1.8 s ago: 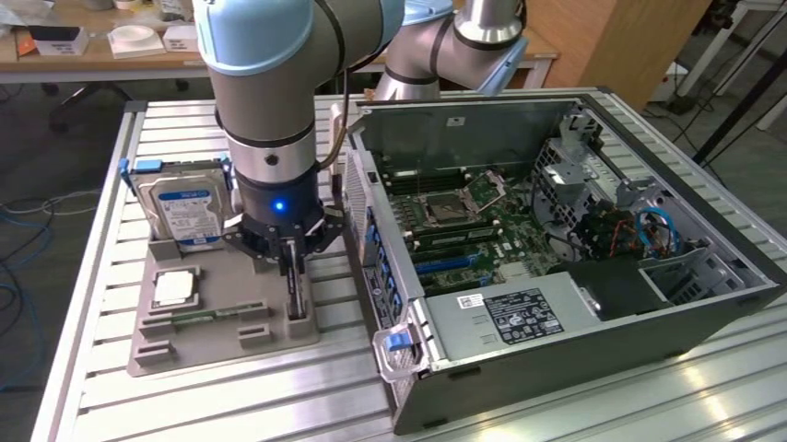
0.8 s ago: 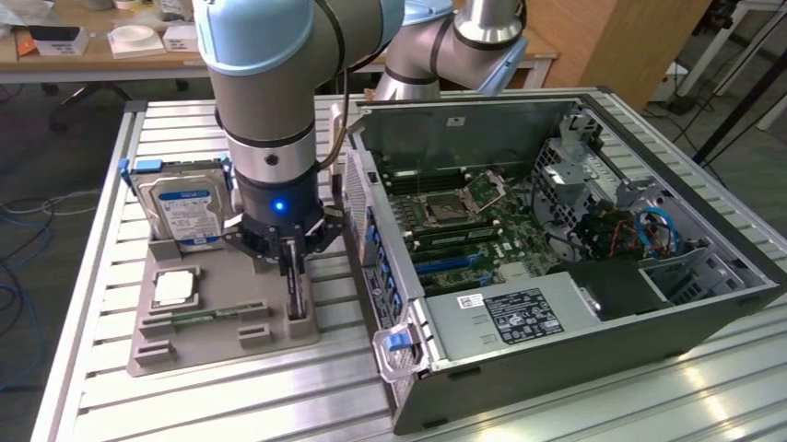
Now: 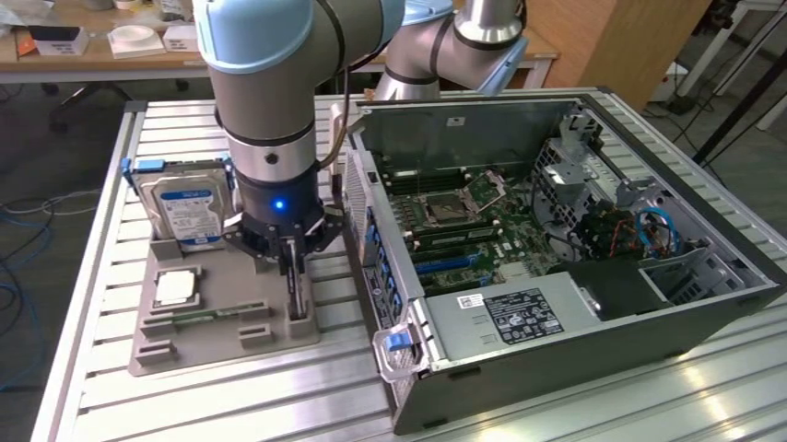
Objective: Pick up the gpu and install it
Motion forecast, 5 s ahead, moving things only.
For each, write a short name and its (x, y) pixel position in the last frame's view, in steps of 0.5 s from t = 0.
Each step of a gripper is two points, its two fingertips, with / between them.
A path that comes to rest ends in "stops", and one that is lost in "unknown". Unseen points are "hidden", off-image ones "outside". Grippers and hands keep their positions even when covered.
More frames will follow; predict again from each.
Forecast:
graphics card: (293, 271) (292, 266) (291, 262) (290, 259) (290, 259) (290, 258) (290, 256) (289, 253) (289, 250) (288, 246) (288, 243)
gripper: (299, 270)/(286, 271) (299, 264)/(285, 266) (298, 259)/(285, 261) (298, 255)/(284, 256) (298, 255)/(284, 256) (298, 255)/(284, 256) (298, 253)/(284, 254) (297, 249)/(283, 250) (297, 244)/(283, 245) stops

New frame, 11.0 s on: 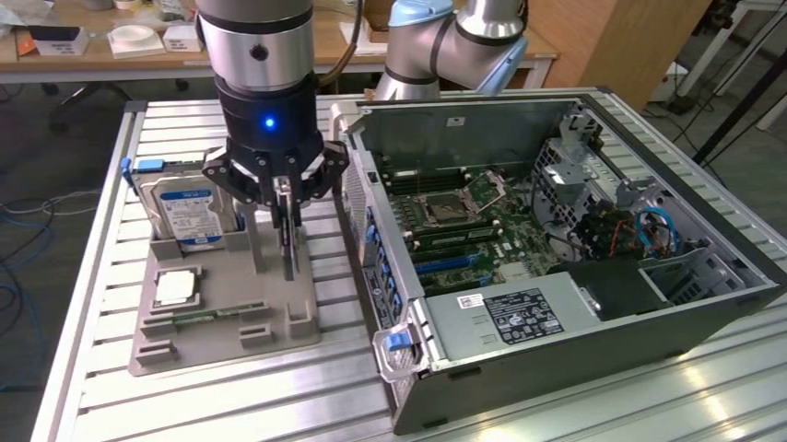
graphics card: (287, 230) (287, 229) (287, 228) (287, 227) (286, 226) (285, 223) (285, 220) (285, 218) stops
gripper: (295, 223)/(280, 225) (295, 223)/(280, 224) (295, 222)/(280, 223) (295, 222)/(280, 223) (295, 220)/(280, 221) (295, 216)/(279, 218) (294, 214)/(279, 215) stops

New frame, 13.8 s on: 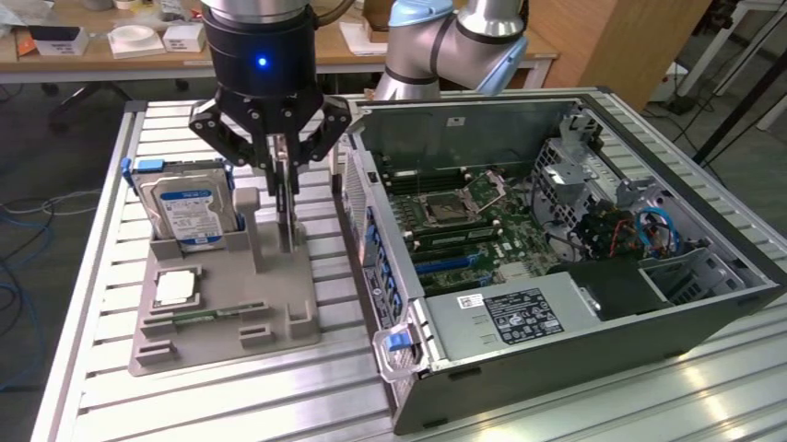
graphics card: (284, 196) (284, 196) (284, 195) (284, 194) (284, 193) (284, 191) (283, 186) (282, 179) (281, 173) stops
gripper: (292, 191)/(276, 192) (292, 191)/(276, 192) (292, 190)/(276, 191) (292, 189)/(275, 190) (292, 188)/(275, 189) (292, 187)/(275, 188) (291, 182)/(275, 183) (291, 174)/(274, 175) (290, 169)/(273, 170) stops

